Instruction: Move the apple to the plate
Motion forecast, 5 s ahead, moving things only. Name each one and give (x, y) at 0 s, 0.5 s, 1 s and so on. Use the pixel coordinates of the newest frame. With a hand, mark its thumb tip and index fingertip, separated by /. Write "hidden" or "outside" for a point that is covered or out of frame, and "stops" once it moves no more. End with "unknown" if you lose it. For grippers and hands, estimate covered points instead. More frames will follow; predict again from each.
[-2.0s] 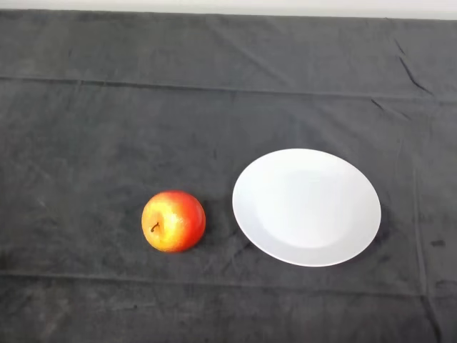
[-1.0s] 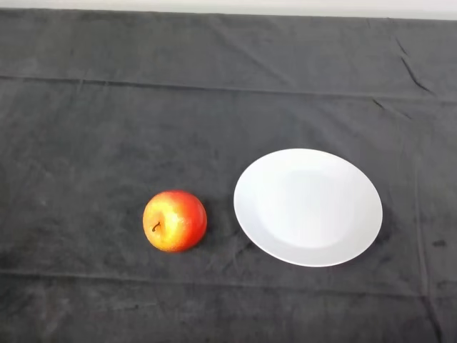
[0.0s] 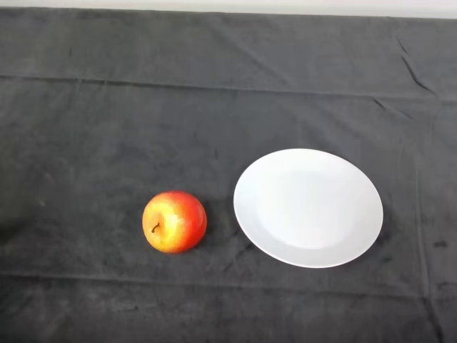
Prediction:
red and yellow apple: (174, 222) (174, 222) (174, 222) (174, 222) (174, 222) (174, 222) (172, 214) (171, 211) (174, 179) (186, 146) (226, 162)
black robot hand: outside (46, 201)/(0, 71) (99, 210)/(0, 68) (147, 219)/(54, 69) (196, 248)/(130, 92) (207, 272)/(159, 119) (196, 251)/(184, 161) (197, 244)/(193, 174) (198, 212)/(196, 143) (206, 181)/(208, 107) (247, 197)/(252, 126)

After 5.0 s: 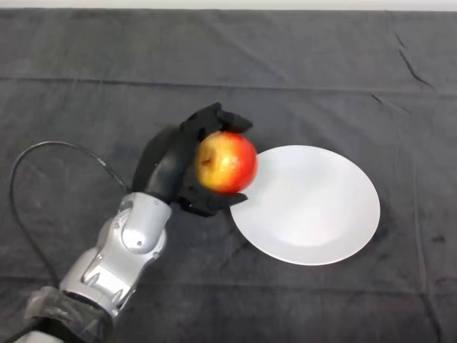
red and yellow apple: (226, 162) (265, 164) (288, 197) (303, 202) (304, 204) (297, 196) (298, 204) (303, 212) (299, 209) (295, 207) (295, 207)
black robot hand: (247, 197)/(252, 126) (283, 203)/(296, 129) (304, 235)/(321, 163) (317, 242)/(338, 171) (318, 244)/(338, 171) (303, 265)/(311, 114) (256, 217)/(240, 66) (211, 154)/(150, 0) (138, 133)/(26, 0) (56, 129)/(0, 0) outside

